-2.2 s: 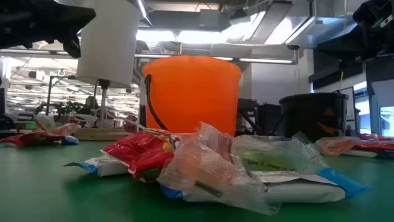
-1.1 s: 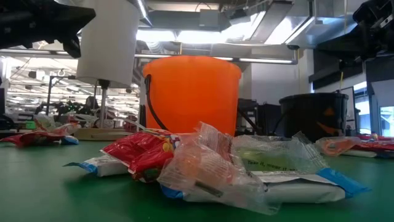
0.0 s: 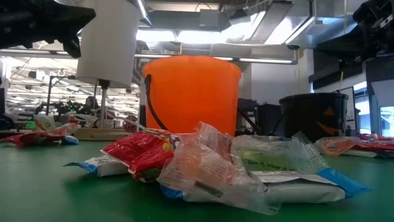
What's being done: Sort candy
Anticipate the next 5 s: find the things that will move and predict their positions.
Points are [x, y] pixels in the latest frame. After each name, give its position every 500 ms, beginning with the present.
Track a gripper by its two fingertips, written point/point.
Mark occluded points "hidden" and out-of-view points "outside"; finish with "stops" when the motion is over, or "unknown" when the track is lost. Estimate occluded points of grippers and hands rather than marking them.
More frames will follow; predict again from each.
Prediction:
robot's left gripper: [94, 12]/[94, 12] [94, 12]/[94, 12] [94, 9]/[94, 9] [101, 25]/[101, 25] [101, 42]/[101, 42] [104, 34]/[104, 34] [73, 76]/[75, 73] [68, 96]/[73, 95] [61, 116]/[67, 115] [60, 127]/[68, 126] [67, 128]/[75, 126]

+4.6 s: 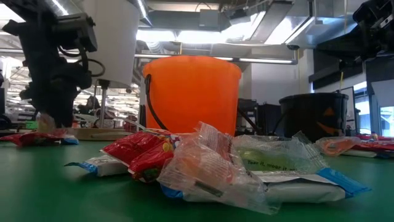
orange candy in clear wrapper: [62, 133] [60, 133] [57, 133] [60, 129] [70, 120] [113, 89] hidden hidden hidden hidden hidden
green candy in clear wrapper: [46, 124] [40, 126] [35, 128] [32, 130] stops
blue and white candy bar: [68, 140] [68, 140] [68, 140] [71, 140] [78, 140] stops
robot's left gripper: [61, 128]/[69, 127] [68, 128]/[75, 126] [69, 126]/[77, 123] [62, 137]/[67, 137] [73, 133]/[74, 133] [126, 87]/[126, 87] [164, 53]/[164, 53] [187, 61]/[187, 61] [193, 79]/[193, 79] [192, 83]/[192, 83] [190, 83]/[193, 82]

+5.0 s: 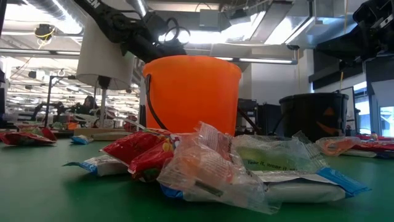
green candy in clear wrapper: [33, 131] [33, 131] [33, 131] [33, 131] [33, 131] [33, 131] [33, 131] [33, 133] [38, 134] [41, 135] [45, 136]
robot's left gripper: [190, 83]/[193, 82] [176, 52]/[180, 50] [130, 61]/[131, 59] [106, 69]/[108, 67] [81, 91]/[83, 88] [45, 102]/[50, 100] [40, 108]/[44, 105] [28, 127]/[32, 128] [34, 126]/[40, 126] [40, 121]/[48, 122] [31, 138]/[39, 140]

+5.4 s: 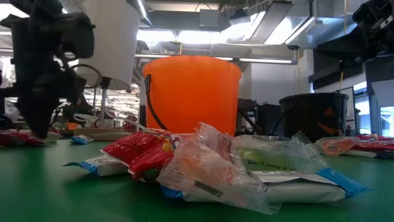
green candy in clear wrapper: [47, 137] [117, 80] [158, 46] hidden hidden hidden hidden hidden hidden hidden hidden
robot's left gripper: [42, 137]/[43, 138] [114, 71]/[114, 71] [171, 40]/[171, 40] [182, 74]/[182, 74] [185, 84]/[185, 84] [189, 84]/[189, 84] [188, 85]/[188, 85] [187, 83]/[187, 83] [187, 80]/[187, 80] [185, 83]/[185, 83] [183, 87]/[184, 87]

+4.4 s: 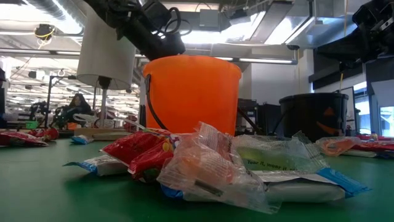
robot's left gripper: [186, 81]/[186, 81] [184, 85]/[184, 85] [181, 89]/[183, 88] [180, 74]/[184, 73] [169, 59]/[172, 57] [160, 66]/[162, 65] [136, 68]/[138, 67] [119, 73]/[122, 71] [112, 86]/[115, 84] [113, 81]/[115, 79] [114, 79]/[117, 77]

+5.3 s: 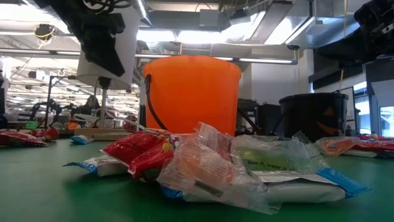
blue and white candy bar: [81, 140] [81, 140] [81, 140] [81, 140] [81, 140] [82, 140] [82, 140] [91, 122] [124, 74] [156, 37] [169, 29]
robot's left gripper: [122, 75]/[124, 72] [125, 73]/[126, 70] [116, 73]/[117, 69] [92, 106]/[94, 104] [91, 119]/[98, 119] [76, 135]/[89, 134] [78, 145]/[90, 143] [89, 131]/[91, 131] [127, 71]/[128, 70] [159, 35]/[160, 34] [172, 31]/[172, 30]
robot's right gripper: [319, 50]/[319, 50] [315, 32]/[315, 32] [322, 5]/[322, 5] [318, 17]/[318, 17] [318, 14]/[316, 21] [317, 15]/[316, 22] [317, 15]/[316, 22] [317, 17]/[316, 24] [316, 18]/[316, 25] [302, 20]/[302, 26] [271, 5]/[273, 14]

